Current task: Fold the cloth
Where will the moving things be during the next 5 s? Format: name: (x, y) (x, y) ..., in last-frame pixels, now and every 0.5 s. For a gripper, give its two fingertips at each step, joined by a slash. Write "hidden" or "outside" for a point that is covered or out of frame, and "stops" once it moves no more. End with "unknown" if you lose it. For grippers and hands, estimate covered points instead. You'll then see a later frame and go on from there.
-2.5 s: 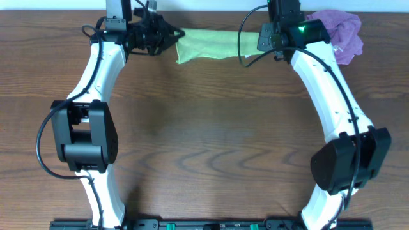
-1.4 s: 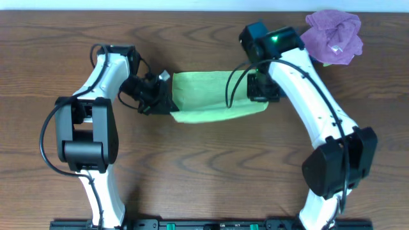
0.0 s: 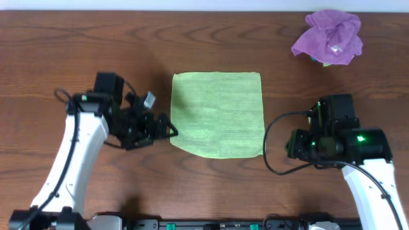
green cloth: (217, 115) (217, 115) (217, 115) (217, 115) (217, 115) (218, 115) (219, 115) (218, 116) (217, 118) (216, 120) (217, 127)
robot's left gripper: (154, 144)/(177, 136) (156, 150)/(177, 137) (152, 144)/(172, 129) (163, 143)/(183, 128) (168, 140)/(187, 125) (179, 139)/(195, 127) (185, 135)/(187, 134) (186, 135)/(186, 135) (185, 139)/(185, 139) (183, 147)/(184, 147) (179, 163)/(179, 163)
robot's right gripper: (285, 146)/(301, 150) (259, 145)/(282, 150) (258, 137)/(284, 145) (256, 139)/(280, 149) (254, 142)/(276, 153) (254, 141)/(275, 152) (253, 140)/(269, 150) (253, 141)/(264, 148) (253, 144)/(254, 145) (251, 150)/(251, 150) (258, 166)/(258, 166)

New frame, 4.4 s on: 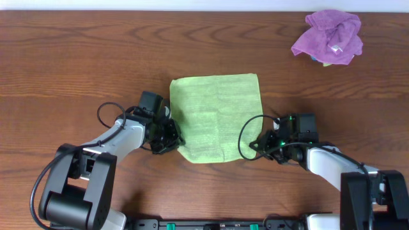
green cloth: (216, 119) (217, 125) (217, 132) (218, 131) (218, 122) (217, 116) (216, 113) stops
robot's left gripper: (184, 144)/(184, 144) (180, 160)/(180, 159) (178, 162)/(179, 162) (181, 145)/(181, 145) (179, 126)/(180, 126) (177, 115)/(178, 114) (175, 106)/(176, 106) (172, 104)/(173, 104) (172, 104)/(172, 103) (161, 104)/(167, 99) (161, 102)/(170, 96)
robot's right gripper: (251, 148)/(251, 148) (257, 165)/(257, 165) (260, 169)/(260, 169) (263, 146)/(263, 146) (262, 132)/(262, 132) (259, 114)/(259, 114) (257, 107)/(257, 107) (254, 107)/(254, 107) (256, 106)/(256, 106) (252, 103)/(261, 106) (256, 106)/(266, 110)

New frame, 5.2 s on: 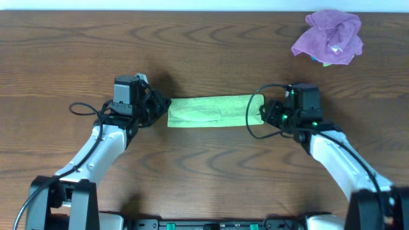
green cloth: (215, 112) (215, 112) (215, 112) (215, 112) (215, 113) (213, 112) (205, 112) (199, 111) (195, 110) (189, 111) (187, 111)
robot's left gripper: (171, 101)/(171, 101) (181, 102)/(181, 102) (181, 109)/(182, 108) (181, 110)/(182, 110) (182, 111)/(182, 110) (182, 111)/(182, 111) (182, 111)/(182, 111) (182, 111)/(182, 111) (182, 111)/(182, 111) (178, 110)/(178, 110) (178, 111)/(179, 110)
robot's right gripper: (262, 109)/(271, 114) (261, 115)/(277, 125) (257, 115)/(272, 126) (255, 109)/(269, 121) (248, 111)/(253, 116) (247, 108)/(247, 108) (227, 103)/(227, 103) (211, 100)/(211, 100) (201, 95)/(201, 95) (189, 104)/(189, 104) (181, 103)/(181, 103)

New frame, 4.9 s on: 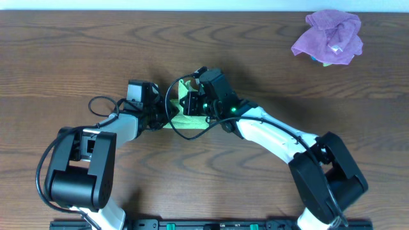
green cloth: (187, 111) (187, 112) (185, 112) (183, 112) (181, 112) stops
robot's left gripper: (178, 111)/(178, 110) (178, 115)/(178, 115) (169, 112)/(170, 112) (156, 117)/(156, 116) (131, 116)/(132, 116) (130, 116)/(130, 115) (129, 116)/(130, 115) (121, 119)/(142, 106) (128, 124)/(151, 110) (136, 133)/(156, 115) (153, 136)/(174, 117)
robot's right gripper: (181, 102)/(181, 102) (181, 104)/(181, 104) (175, 108)/(175, 108) (174, 112)/(174, 112) (165, 108)/(165, 108) (153, 111)/(174, 111) (159, 112)/(183, 113) (197, 97)/(225, 95) (251, 127)/(282, 123) (272, 140)/(304, 142) (274, 139)/(306, 142)

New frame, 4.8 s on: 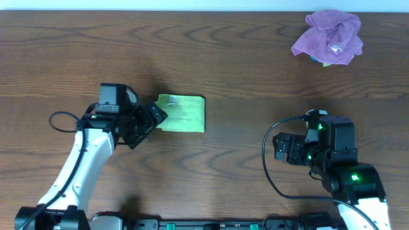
green cloth: (178, 113) (178, 113) (178, 113) (182, 110) (190, 105) (188, 96) (154, 68) (123, 47) (106, 38) (102, 42) (99, 50)
robot's left gripper: (148, 133)/(167, 115) (160, 136)/(180, 117) (166, 134)/(183, 114) (172, 125)/(184, 110) (183, 112)/(183, 112) (182, 108)/(183, 108) (151, 62)/(152, 61) (113, 47)/(113, 46) (104, 39)/(104, 39) (100, 47)/(101, 47) (90, 57)/(102, 47)

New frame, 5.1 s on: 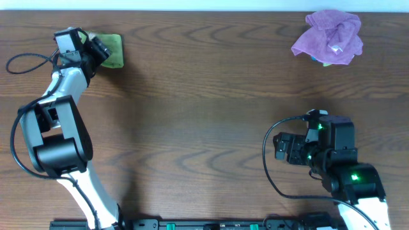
robot's left gripper: (87, 61)/(105, 44) (87, 67)/(106, 50) (84, 77)/(108, 58) (102, 92)/(130, 76) (118, 94)/(149, 84) (108, 129)/(141, 127) (100, 161)/(132, 159) (100, 169)/(133, 169) (104, 168)/(136, 171) stops
robot's right gripper: (275, 138)/(306, 142) (275, 138)/(306, 142) (275, 138)/(306, 142) (275, 138)/(306, 142) (275, 138)/(306, 142) (275, 139)/(306, 142) (275, 139)/(306, 142) (275, 139)/(306, 142) (275, 139)/(306, 142) (275, 139)/(306, 142) (288, 143)/(323, 145)

